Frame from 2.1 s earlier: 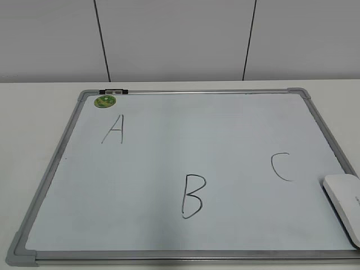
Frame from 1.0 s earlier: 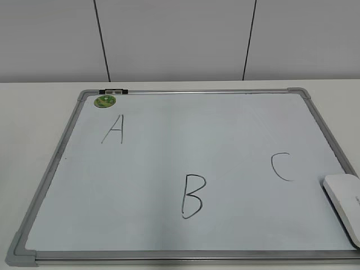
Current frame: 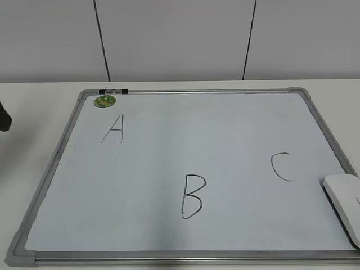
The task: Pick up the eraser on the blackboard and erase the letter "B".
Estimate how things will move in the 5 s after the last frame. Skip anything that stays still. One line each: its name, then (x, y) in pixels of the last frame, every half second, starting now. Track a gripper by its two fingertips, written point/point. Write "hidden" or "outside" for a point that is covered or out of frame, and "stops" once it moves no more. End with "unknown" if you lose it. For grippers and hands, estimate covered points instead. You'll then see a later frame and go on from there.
robot's left gripper: outside/(15, 111) (36, 132)/(62, 131) (56, 134)/(73, 134) (50, 139)/(65, 138) (49, 139)/(64, 138) (56, 147)/(64, 146) (61, 147)/(63, 147) stops
robot's right gripper: outside outside outside outside outside outside outside outside outside (353, 204)/outside (339, 212)/outside

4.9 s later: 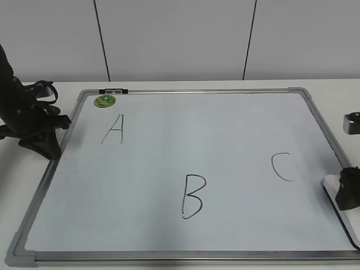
white board eraser: (354, 210) (349, 201) (343, 189) (322, 180) (244, 180) (214, 188) (199, 197) (176, 210) (173, 204) (188, 185) (205, 171)
robot's right gripper: (342, 208)/outside (339, 214)/outside (342, 204)/outside (300, 178)/(328, 173) (213, 186)/(236, 171) (199, 195)/(217, 175) (189, 208)/(205, 186) (160, 230)/(176, 201) (162, 218)/(177, 190) (181, 193)/(197, 171) (200, 179)/(218, 161)

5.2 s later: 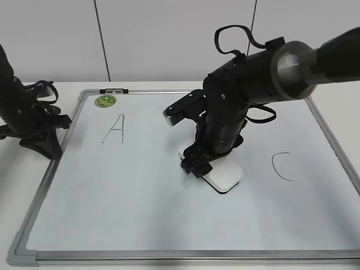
white board eraser: (210, 167) (244, 156) (283, 139) (325, 131) (328, 130) (322, 140) stops
robot's left gripper: (61, 147)/(63, 147) (61, 147)/(63, 147) (61, 147)/(63, 147) (61, 147)/(63, 147) (61, 147)/(63, 147) (61, 147)/(63, 147) (61, 147)/(63, 147) (54, 142)/(67, 141) (43, 89)/(63, 88) (11, 18)/(34, 16) outside
robot's right gripper: (202, 176)/(220, 159) (223, 158)/(241, 140) (267, 144)/(290, 131) (314, 131)/(342, 127) (310, 134)/(337, 131) (306, 144)/(332, 141) (305, 145)/(336, 141) (319, 114)/(352, 110) (339, 94)/outside outside outside

